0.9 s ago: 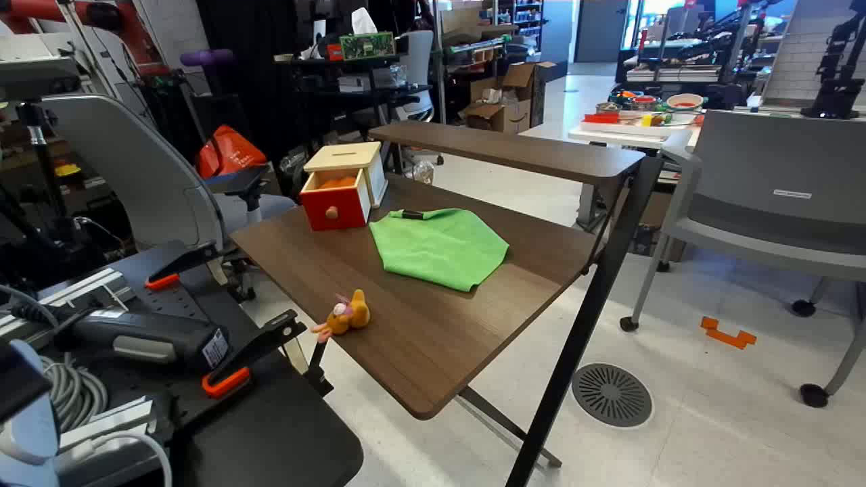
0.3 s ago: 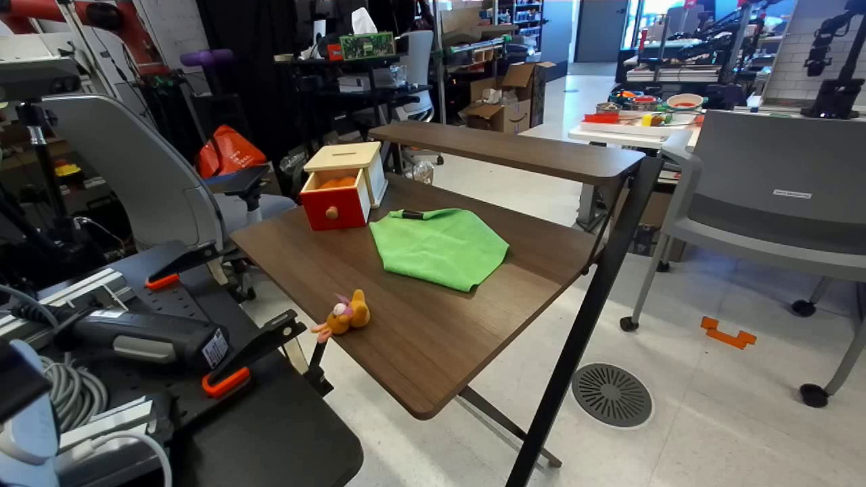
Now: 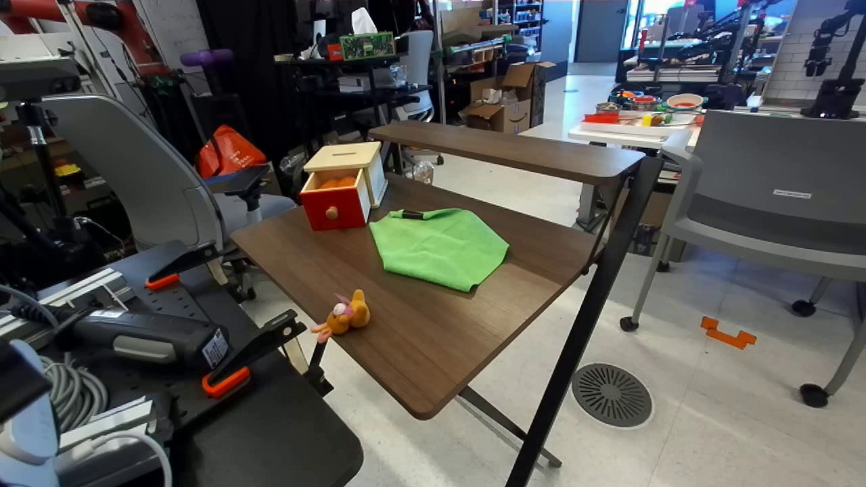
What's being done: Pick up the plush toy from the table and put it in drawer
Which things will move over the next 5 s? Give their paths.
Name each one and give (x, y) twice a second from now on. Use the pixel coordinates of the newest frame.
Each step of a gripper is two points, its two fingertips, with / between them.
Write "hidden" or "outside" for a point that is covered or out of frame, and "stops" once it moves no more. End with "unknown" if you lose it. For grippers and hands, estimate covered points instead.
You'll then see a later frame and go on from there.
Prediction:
orange plush toy: (346, 317) (346, 317) (346, 317) (346, 317) (346, 317) (347, 317) (351, 303) (341, 238) (307, 164) (307, 150) (325, 169)
robot gripper: outside outside (265, 140)/(247, 133) (312, 253)/(289, 232) (341, 317)/(319, 291) (349, 335)/(336, 316) (352, 316)/(342, 303) (341, 248)/(333, 238) (309, 173)/(302, 165) (310, 159)/(303, 152) (328, 175)/(320, 169)

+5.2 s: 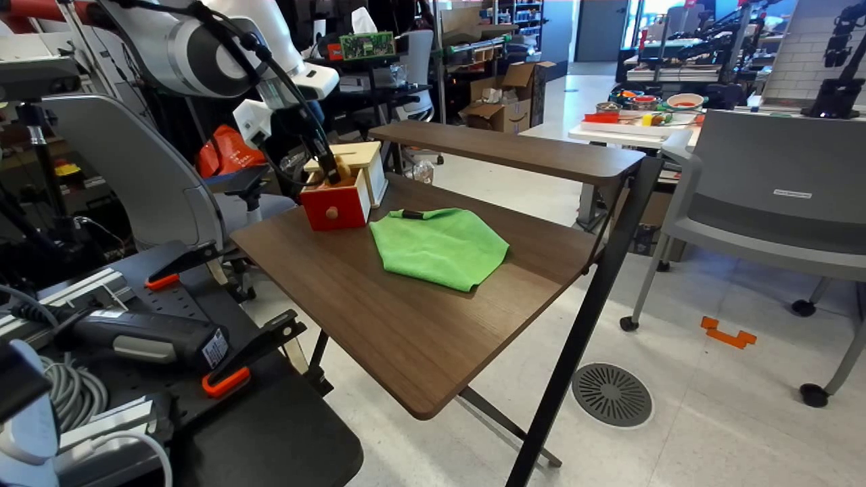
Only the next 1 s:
robot gripper: (336, 183)/(327, 176) (341, 163)/(329, 156) (347, 143)/(331, 135)

